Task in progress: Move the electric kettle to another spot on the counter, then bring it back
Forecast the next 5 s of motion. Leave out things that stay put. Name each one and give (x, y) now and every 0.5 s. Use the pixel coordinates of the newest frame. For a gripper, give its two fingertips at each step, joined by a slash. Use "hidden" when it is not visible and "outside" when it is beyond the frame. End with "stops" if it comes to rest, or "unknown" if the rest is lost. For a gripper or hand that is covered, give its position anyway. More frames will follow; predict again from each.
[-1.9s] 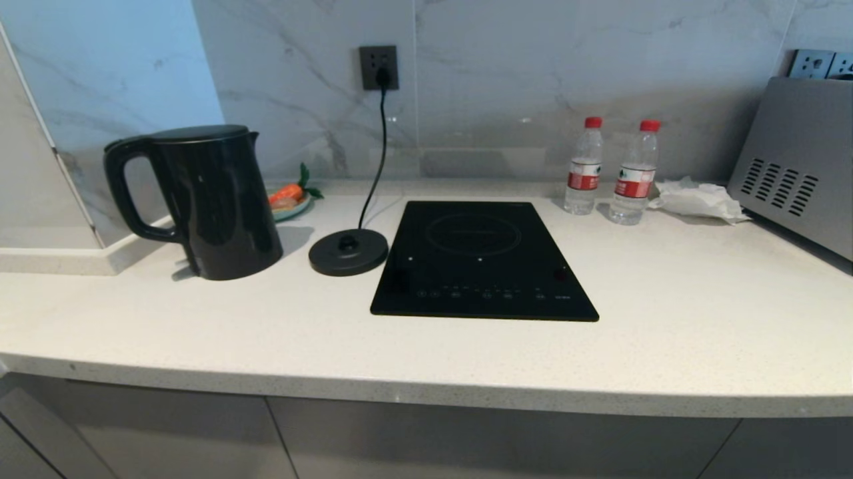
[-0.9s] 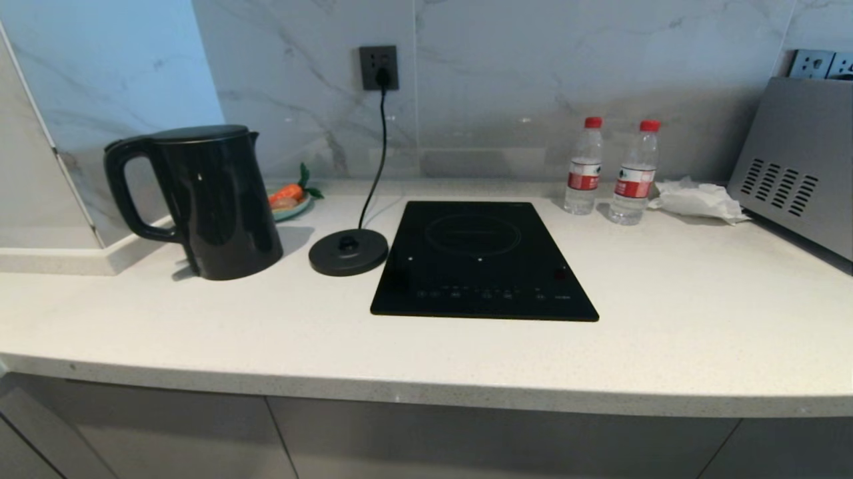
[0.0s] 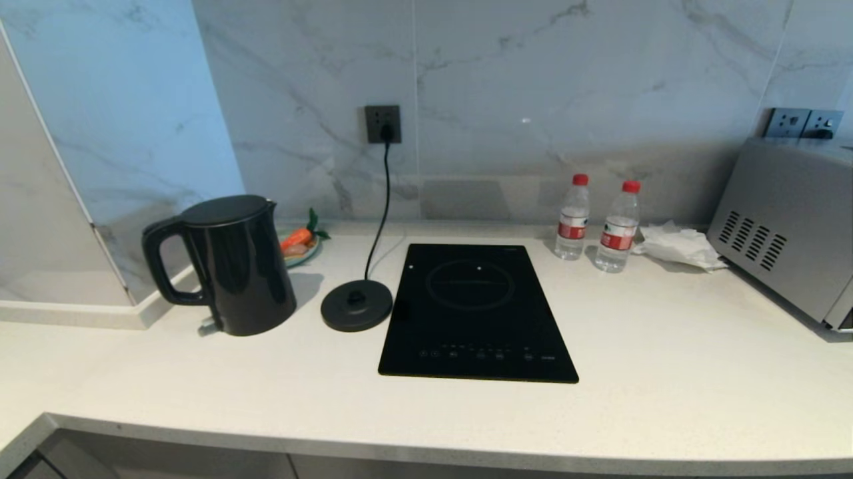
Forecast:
black electric kettle: (231, 265) (240, 292) (246, 307) (250, 316) (251, 317) (237, 333) (228, 342) (217, 338) (204, 332) (191, 325) (191, 325)
round black kettle base: (356, 305) (360, 329) (362, 342) (364, 350) (364, 350) (361, 368) (358, 378) (355, 374) (351, 368) (348, 361) (348, 361)

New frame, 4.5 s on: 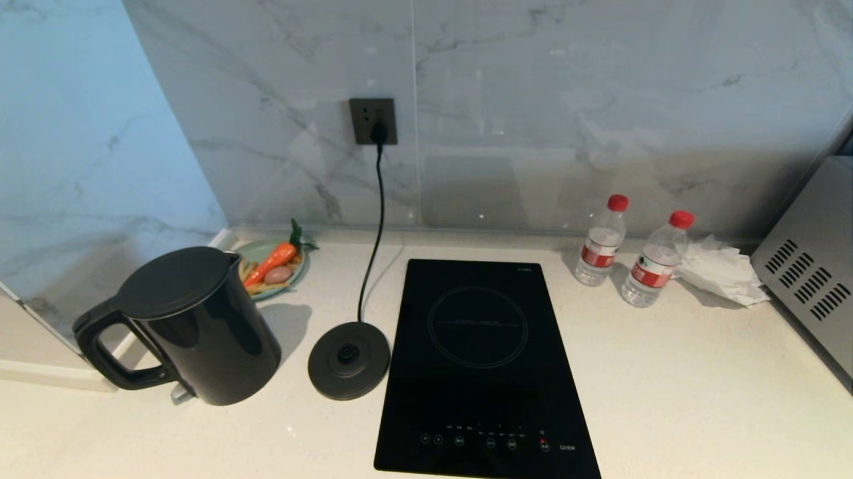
robot's left gripper: outside outside (63, 361)/(66, 361) (105, 368)/(108, 367) (105, 413)/(109, 412) (149, 384)/(152, 383) (116, 399)/(121, 396) (86, 405)/(150, 380) (80, 390)/(162, 357) (64, 396)/(155, 360) (58, 390)/(149, 349)

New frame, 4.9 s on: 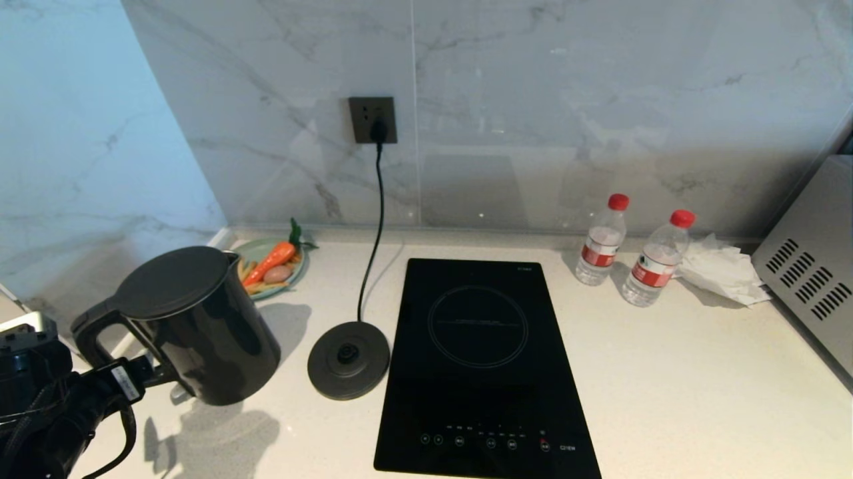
robot's left gripper: (58, 391)/(150, 351) (58, 393)/(149, 351) (35, 388)/(130, 347) (43, 379)/(136, 339) (47, 369)/(139, 330) (49, 367)/(139, 329) (49, 369)/(133, 332) (95, 342)/(110, 336) (97, 342)/(113, 335) (95, 325)/(112, 318) (94, 318)/(110, 310)

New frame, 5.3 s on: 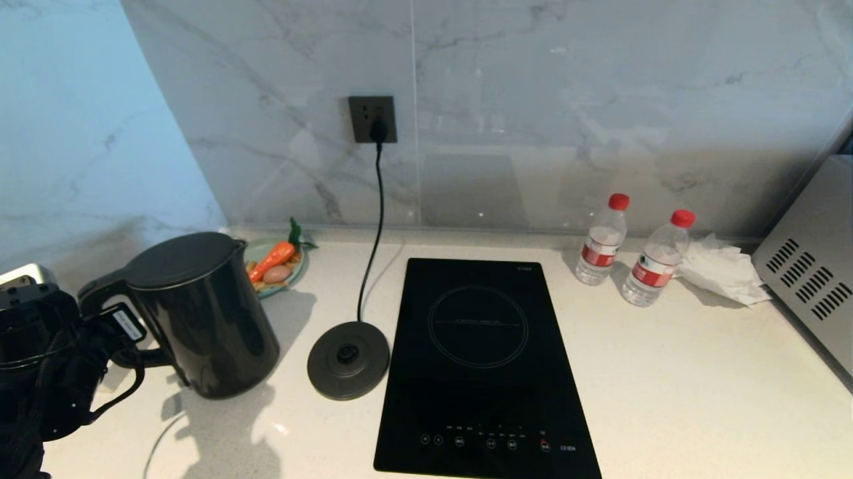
black electric kettle: (195, 314) (201, 307) (222, 307) (247, 312) (276, 314) (289, 314) (301, 312) (313, 309) (318, 309) (317, 316) (322, 318)
robot's left gripper: (95, 316)/(111, 309) (103, 307)/(118, 300) (121, 303)/(137, 296) (149, 297)/(164, 290) (181, 296)/(195, 290) (197, 295)/(211, 288) (212, 291)/(225, 285) (228, 289)/(241, 283) (236, 297)/(250, 292) (238, 330)/(251, 326) (237, 314)/(251, 310)

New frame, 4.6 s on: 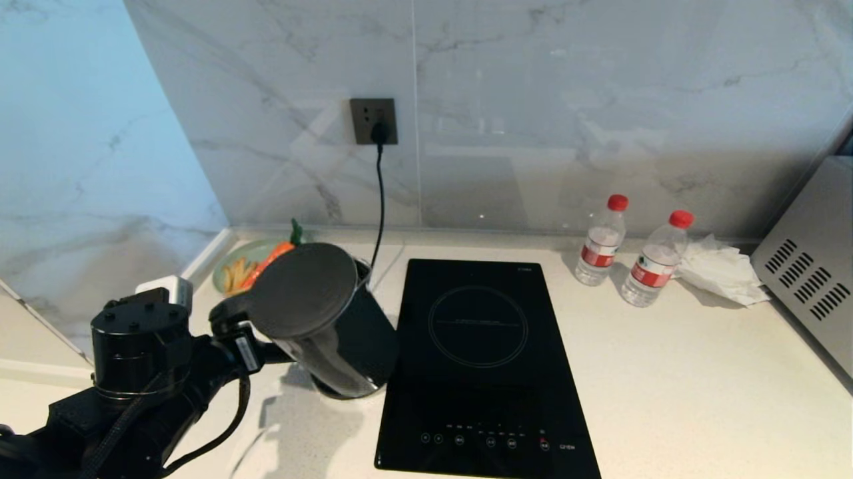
robot's left gripper: (238, 331)/(252, 327) (237, 309)/(251, 305) (244, 307)/(259, 303) (253, 300)/(267, 296) (236, 298)/(250, 294) (236, 300)/(250, 295) (223, 309)/(268, 297) (205, 338)/(271, 321) (193, 356)/(267, 335) (196, 350)/(271, 328) (200, 329)/(273, 305)

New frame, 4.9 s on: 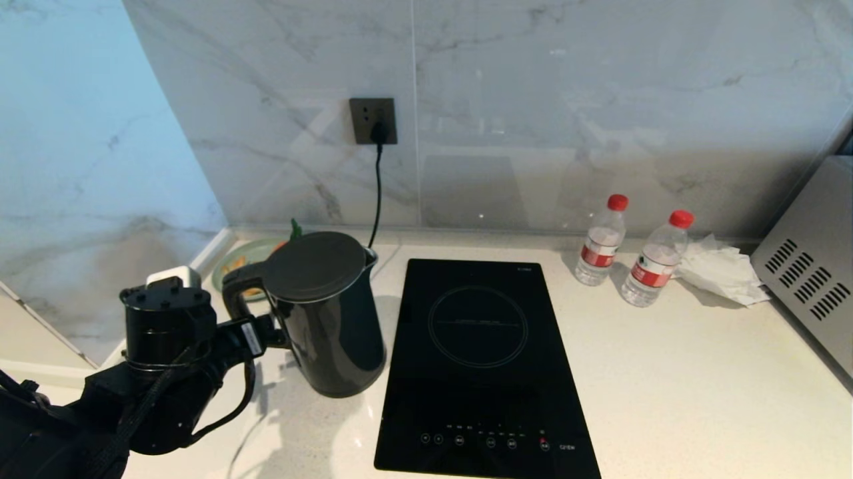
black electric kettle: (319, 313) (314, 312) (310, 311) (305, 312) (309, 323) (318, 331) (327, 328) (336, 320) (339, 317) (329, 318) (323, 319)
robot's left gripper: (200, 331)/(273, 308) (198, 326)/(266, 303) (223, 317)/(241, 311) (224, 323)/(237, 319) (223, 329)/(237, 326) (236, 332)/(250, 330) (256, 330)/(269, 328) (269, 321)/(282, 319) (275, 330)/(287, 328) (255, 336)/(268, 334) (237, 353)/(239, 352)

